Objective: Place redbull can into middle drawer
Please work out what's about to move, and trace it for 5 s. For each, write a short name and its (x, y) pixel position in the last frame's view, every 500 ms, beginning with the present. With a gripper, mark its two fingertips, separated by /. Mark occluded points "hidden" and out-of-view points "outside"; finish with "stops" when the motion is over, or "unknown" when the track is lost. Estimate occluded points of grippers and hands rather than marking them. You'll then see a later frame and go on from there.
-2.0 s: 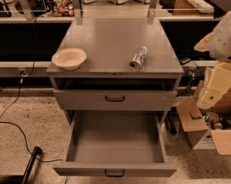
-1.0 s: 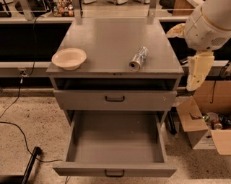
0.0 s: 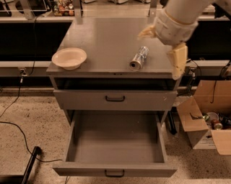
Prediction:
silver and blue redbull can: (139, 59) (139, 59) (139, 59) (139, 59) (139, 59) (139, 59) (139, 59) (137, 58) (139, 55) (146, 58) (149, 74)
robot gripper: (138, 37)/(175, 79) (124, 47)/(167, 74) (119, 52)/(167, 68) (118, 50)/(165, 65) (122, 48)/(167, 59) (123, 50)/(163, 59) (127, 56)/(157, 63) (128, 58)/(147, 62) (131, 56)/(145, 62) (139, 57)/(151, 66) (143, 72)/(153, 83)

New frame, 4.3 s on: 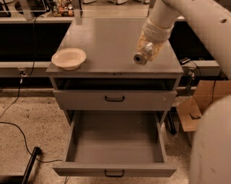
silver and blue redbull can: (145, 52) (148, 69) (147, 82) (144, 95) (143, 113) (143, 121) (143, 123) (145, 124) (151, 125) (146, 131) (142, 136)
robot gripper: (138, 52)/(151, 61) (141, 67)/(152, 77) (141, 80)/(151, 92) (140, 93)/(148, 105) (140, 107)/(143, 121) (140, 115)/(140, 127) (140, 118)/(138, 128) (142, 119)/(140, 129) (147, 121)/(147, 132) (143, 126)/(142, 137) (139, 131)/(138, 142)

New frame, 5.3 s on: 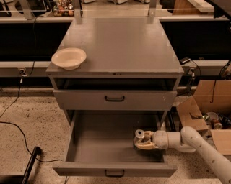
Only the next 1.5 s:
silver and blue redbull can: (139, 140) (138, 140) (127, 146) (115, 152)
robot gripper: (136, 134)/(135, 145) (136, 134)/(135, 145) (137, 129)/(137, 151) (138, 125)/(140, 158)

